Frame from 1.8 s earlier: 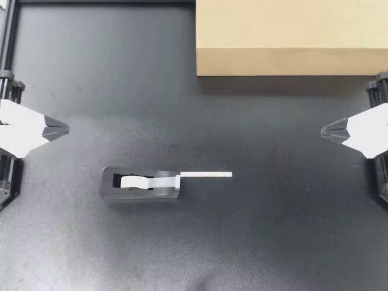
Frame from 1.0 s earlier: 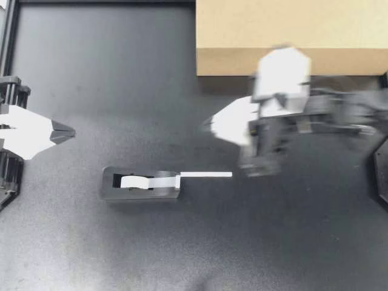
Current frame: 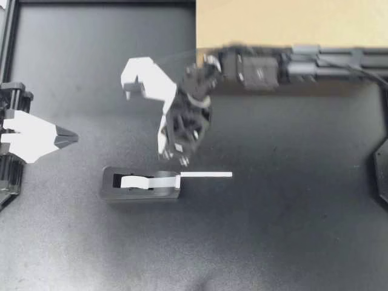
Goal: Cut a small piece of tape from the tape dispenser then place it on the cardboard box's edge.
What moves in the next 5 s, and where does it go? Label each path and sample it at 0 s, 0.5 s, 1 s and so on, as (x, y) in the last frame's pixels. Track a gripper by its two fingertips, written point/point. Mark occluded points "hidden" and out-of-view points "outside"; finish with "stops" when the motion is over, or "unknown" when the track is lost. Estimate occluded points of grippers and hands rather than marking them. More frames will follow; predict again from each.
small piece of translucent white tape: (168, 182) (168, 182) (168, 182) (168, 182) (167, 181) (164, 181) (179, 181) (192, 181) (190, 182) (187, 165) (178, 144)
robot's left gripper: (67, 139)/(67, 139) (67, 140)/(67, 140) (67, 141)/(67, 141) (68, 141)/(68, 141) (67, 141)/(67, 141) (68, 142)/(68, 142) (68, 142)/(68, 142) (68, 141)/(68, 141) (68, 141)/(68, 141) (78, 145)/(78, 145) (114, 143)/(114, 144)
robot's right gripper: (163, 158)/(163, 157) (163, 172)/(166, 158) (164, 178)/(168, 166) (165, 187)/(169, 174) (166, 183)/(167, 181) (161, 180)/(161, 179) (177, 180)/(177, 179) (188, 179)/(188, 178) (187, 180)/(188, 180) (193, 177)/(193, 177) (180, 142)/(180, 141)

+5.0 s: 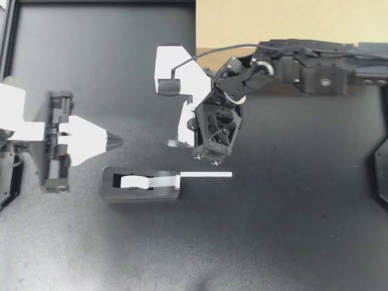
small piece of translucent white tape: (178, 144) (168, 137) (163, 137) (161, 138) (161, 139) (168, 108) (189, 57) (199, 43) stops
robot's left gripper: (114, 143)/(114, 144) (139, 128)/(139, 154) (149, 129)/(149, 154) (149, 139)/(149, 142) (149, 140)/(149, 141) (154, 122)/(154, 123) (174, 48)/(174, 48) (193, 43)/(194, 43) (189, 45)/(190, 45) stops
robot's right gripper: (180, 142)/(180, 141) (170, 135)/(170, 134) (165, 137)/(165, 136) (165, 137)/(165, 137) (166, 145)/(166, 131) (177, 128)/(178, 103) (210, 64)/(217, 46) (208, 38)/(209, 37) (205, 40)/(206, 39) (206, 39)/(206, 39) (200, 38)/(200, 37)

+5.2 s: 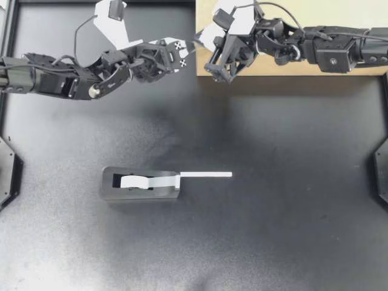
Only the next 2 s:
robot's left gripper: (187, 48)/(190, 47) (175, 56)/(189, 57) (171, 82)/(176, 90) (172, 120)/(174, 133) (167, 128)/(168, 141)
robot's right gripper: (200, 38)/(200, 37) (200, 28)/(201, 27) (206, 73)/(206, 72) (224, 113)/(224, 113) (230, 122)/(230, 122)

